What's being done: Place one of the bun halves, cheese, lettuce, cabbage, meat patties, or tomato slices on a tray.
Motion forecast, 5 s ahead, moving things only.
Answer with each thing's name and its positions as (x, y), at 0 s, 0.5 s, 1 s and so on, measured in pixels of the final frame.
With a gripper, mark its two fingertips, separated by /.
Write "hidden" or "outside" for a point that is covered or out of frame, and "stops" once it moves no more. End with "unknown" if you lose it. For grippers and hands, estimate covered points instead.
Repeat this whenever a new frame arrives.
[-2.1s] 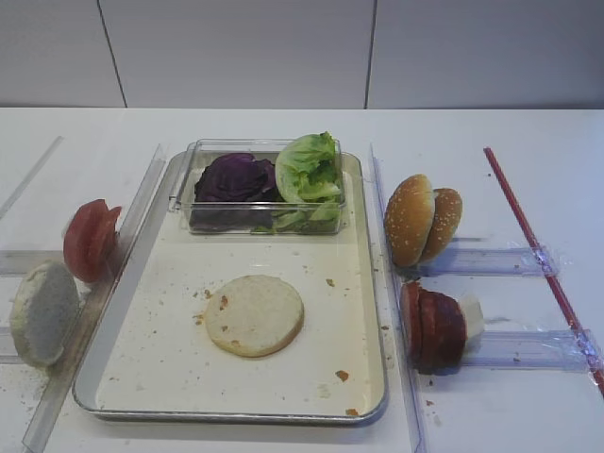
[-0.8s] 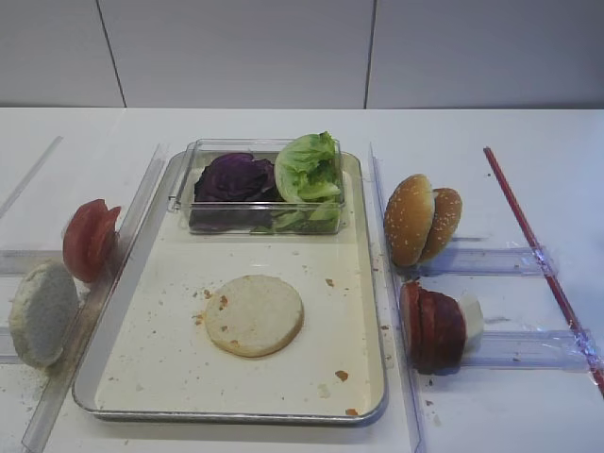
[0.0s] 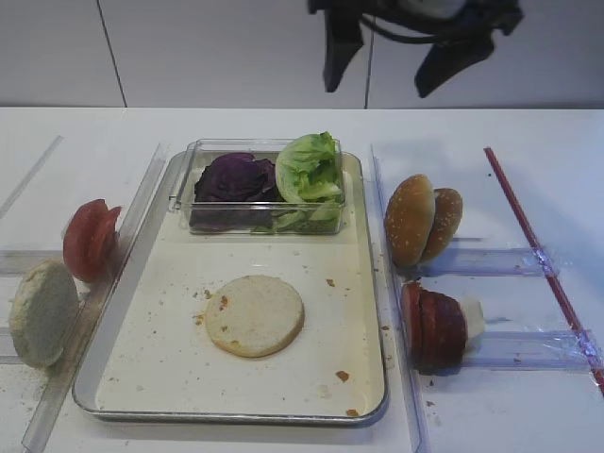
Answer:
green lettuce leaf: (308, 169) (308, 169) (308, 169) (306, 171) (305, 173) (308, 174) (309, 174) (308, 174) (311, 159) (305, 120) (304, 103)
robot's right gripper: (334, 88)/(401, 91) (275, 131)/(333, 132) (273, 164)/(327, 164) (268, 178)/(322, 179) (270, 196)/(320, 195) (278, 198)/(321, 196) (290, 202)/(318, 200) (300, 202)/(309, 201) (301, 180)/(307, 180) (295, 144)/(301, 144) (290, 126)/(297, 127)

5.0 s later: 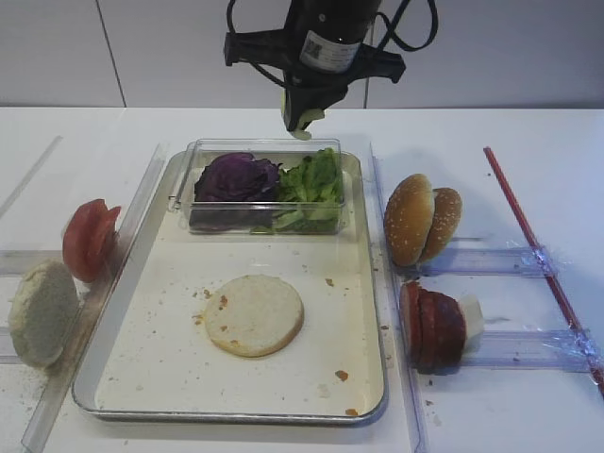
green lettuce leaf: (304, 103) (304, 146) (278, 218) (243, 284) (246, 295) (251, 298) (261, 302) (267, 300) (273, 299) stops
robot's right gripper: (290, 126)/(297, 127) (289, 172)/(296, 171) (265, 249)/(272, 247) (233, 310)/(240, 308) (238, 322)/(245, 320) (241, 321)/(252, 317) (241, 320)/(260, 313) (227, 324)/(275, 308) (223, 316)/(274, 298) (219, 299)/(272, 282) (225, 275)/(278, 258)

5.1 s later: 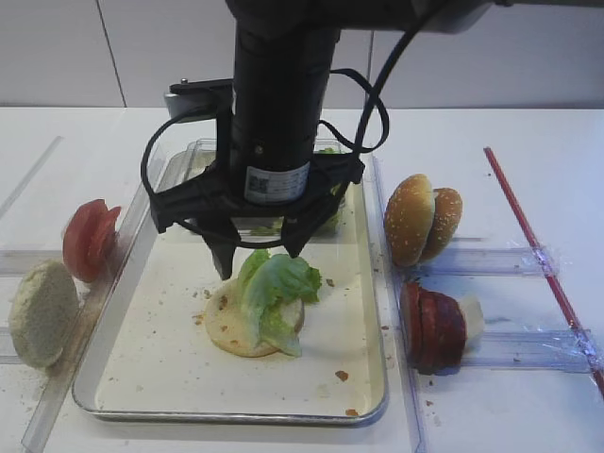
robot's right gripper: (227, 273)/(281, 256) (278, 217)/(328, 207) (390, 135)/(441, 130) (550, 134)/outside (595, 133)/outside outside outside outside outside outside outside

